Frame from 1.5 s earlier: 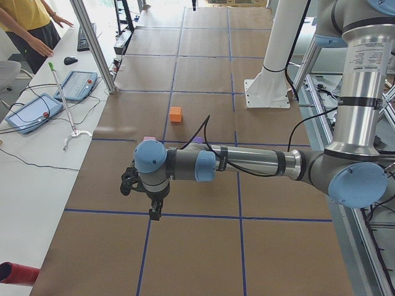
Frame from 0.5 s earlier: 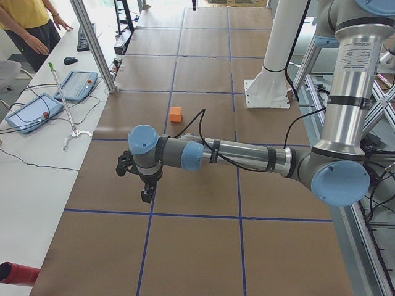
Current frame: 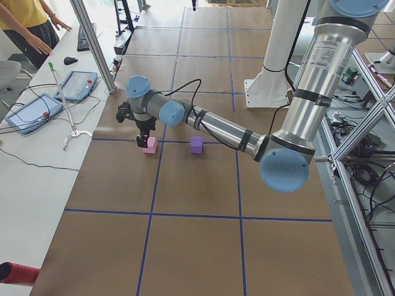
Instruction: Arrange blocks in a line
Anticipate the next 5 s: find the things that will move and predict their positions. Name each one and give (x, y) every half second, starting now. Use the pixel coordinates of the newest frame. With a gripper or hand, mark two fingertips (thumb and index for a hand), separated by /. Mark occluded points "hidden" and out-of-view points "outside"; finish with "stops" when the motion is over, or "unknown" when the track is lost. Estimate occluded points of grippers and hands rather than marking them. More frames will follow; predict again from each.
orange block: (176, 114) (176, 114) (176, 114) (176, 114) (176, 114) (176, 114) (176, 114) (176, 114) (176, 113) (175, 115) (173, 123)
hand on the left: (49, 47)/(52, 52) (40, 52)/(43, 57) (31, 57)/(33, 62) (25, 61)/(27, 66) (27, 62)/(29, 67) (30, 62)/(33, 67) (34, 60)/(37, 65) (39, 58)/(41, 64) (43, 55)/(46, 61) stops
hand on the right: (59, 30)/(70, 30) (53, 33)/(61, 34) (46, 37)/(52, 38) (42, 39)/(46, 42) (44, 40)/(47, 43) (46, 40)/(50, 43) (49, 38)/(55, 40) (51, 36)/(60, 37) (52, 36)/(61, 37) (52, 38)/(59, 40) (52, 38)/(59, 40)
robot's left gripper: (146, 147)/(153, 131) (159, 117)/(165, 104) (166, 113)/(171, 101) (169, 114)/(173, 102) (174, 116)/(176, 103) (175, 117)/(177, 105) (175, 119)/(176, 107) (176, 120)/(177, 109) (175, 120)/(176, 111) (174, 113)/(175, 106) (169, 110)/(171, 104)

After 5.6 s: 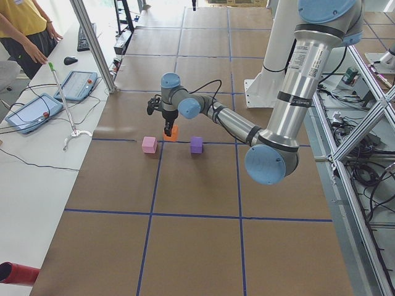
orange block: (170, 133) (171, 137) (171, 142) (171, 144) stops
robot's left gripper: (169, 136)/(171, 129) (173, 143)/(174, 135) (170, 147)/(171, 139) (169, 147)/(170, 140) (170, 149)/(170, 141) (170, 149)/(170, 142) (170, 149)/(170, 142) (170, 149)/(171, 142) (171, 149)/(171, 141) (171, 152)/(172, 139) (170, 150)/(172, 136)

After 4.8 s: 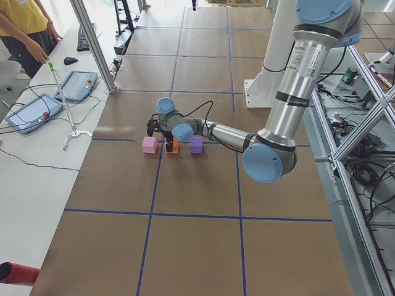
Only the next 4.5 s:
hand on the left: (46, 55)/(49, 60) (46, 55)/(49, 60) (43, 53)/(46, 58) (39, 50)/(41, 55) (35, 48)/(37, 52) (9, 64)/(11, 68) (9, 66)/(11, 70) (8, 66)/(11, 69) (5, 65)/(7, 69) (2, 64)/(3, 68)
hand on the right: (52, 38)/(59, 41) (52, 38)/(59, 41) (51, 37)/(57, 41) (49, 36)/(54, 40) (47, 35)/(52, 39) (32, 41)/(36, 46) (27, 42)/(30, 46) (24, 41)/(28, 46) stops
robot's left gripper: (171, 152)/(172, 138) (170, 145)/(171, 132) (166, 138)/(167, 123) (158, 148)/(162, 133) (141, 183)/(149, 165) (137, 207)/(146, 186) (141, 212)/(150, 191) (145, 216)/(153, 194) stops

